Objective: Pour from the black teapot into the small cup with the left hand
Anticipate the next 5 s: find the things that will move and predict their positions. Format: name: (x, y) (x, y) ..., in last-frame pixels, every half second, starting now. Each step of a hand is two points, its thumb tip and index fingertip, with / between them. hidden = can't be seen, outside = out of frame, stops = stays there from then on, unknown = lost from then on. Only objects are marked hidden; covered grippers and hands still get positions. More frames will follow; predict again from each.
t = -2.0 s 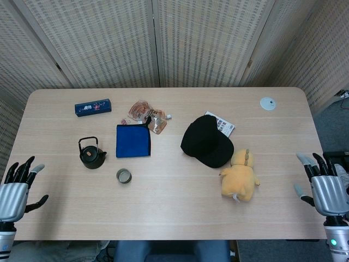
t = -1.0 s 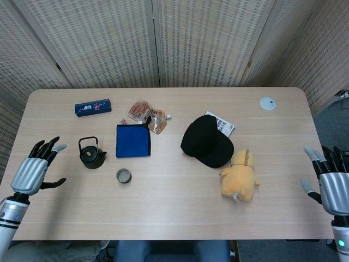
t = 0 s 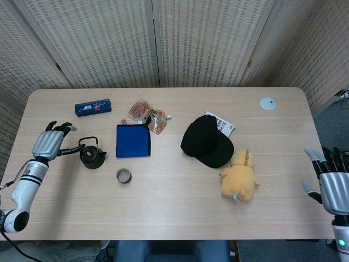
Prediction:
left robot hand: (85, 145)/(76, 129) (88, 141)/(79, 130) (94, 139)/(83, 133) (99, 141)/(86, 137) (102, 142)/(89, 140) (100, 147)/(87, 142) (96, 158)/(81, 155) (95, 168)/(85, 157) (101, 171)/(91, 161) (106, 172)/(95, 162) (104, 173)/(92, 164)
right robot hand: (303, 180)/(305, 148) (304, 180)/(306, 148) (306, 180)/(309, 148) (307, 180)/(310, 148) (306, 180)/(310, 147) (306, 180)/(310, 148) (304, 180)/(306, 148) (304, 180)/(306, 147) (306, 176)/(309, 144) (308, 173)/(311, 141) (308, 173)/(311, 142)

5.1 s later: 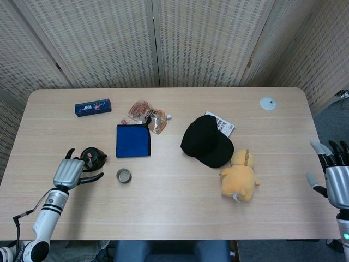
black teapot: (93, 159) (93, 159) (92, 160) (92, 160) (92, 163) (92, 166) (91, 168) (90, 168) (88, 162) (88, 160) (92, 160)
left robot hand: (103, 174)/(91, 165) (104, 175)/(92, 166) (104, 176)/(91, 169) (105, 180)/(89, 174) (106, 179)/(89, 175) (105, 175)/(89, 172) (104, 168)/(89, 168) (103, 162)/(88, 163) (98, 152)/(85, 156) (96, 148)/(84, 154) (97, 150)/(87, 156)
right robot hand: (308, 174)/(311, 142) (308, 175)/(311, 142) (308, 175)/(311, 142) (309, 176)/(313, 144) (311, 176)/(315, 143) (312, 175)/(316, 142) stops

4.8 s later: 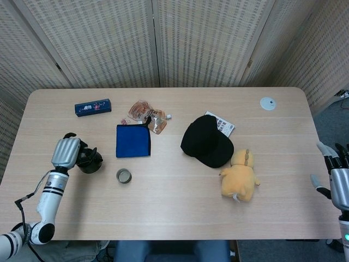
black teapot: (89, 160) (95, 160) (95, 164) (94, 164) (96, 165) (101, 166) (106, 167) (108, 168) (107, 166) (105, 164) (104, 163)
left robot hand: (96, 148)/(85, 154) (99, 153)/(91, 158) (101, 157)/(93, 160) (103, 159)/(94, 162) (106, 161)/(98, 164) (113, 164)/(105, 167) (118, 167)/(110, 169) (122, 168)/(113, 171) stops
right robot hand: (312, 175)/(317, 142) (313, 172)/(319, 139) (317, 168)/(323, 134) (317, 168)/(324, 134) (320, 167)/(327, 133) (322, 167)/(331, 134) (323, 168)/(332, 134) stops

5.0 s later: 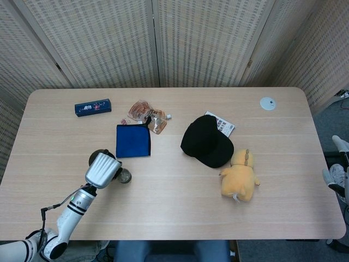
black teapot: (104, 163) (104, 163) (103, 163) (104, 164) (107, 166) (108, 166) (105, 163) (103, 163) (101, 162) (97, 160) (93, 161)
left robot hand: (122, 169)/(113, 173) (122, 169)/(113, 174) (122, 170)/(113, 174) (123, 170)/(114, 174) (123, 170)/(114, 174) (119, 165)/(111, 169) (112, 157)/(104, 164) (107, 156)/(100, 162) (104, 152)/(95, 158) (101, 147)/(90, 154) (100, 148)/(88, 155)

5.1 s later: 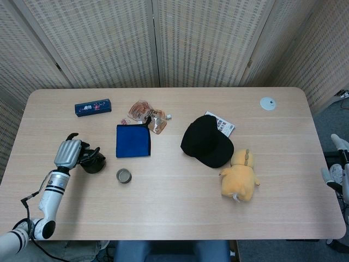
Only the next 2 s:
left robot hand: (99, 148)/(87, 155) (99, 150)/(87, 156) (99, 152)/(88, 156) (93, 159)/(88, 149) (74, 167)/(67, 142)
right robot hand: (322, 169)/(333, 135) (321, 168)/(330, 135) (322, 169)/(332, 136) (321, 171)/(330, 137) (311, 177)/(315, 145)

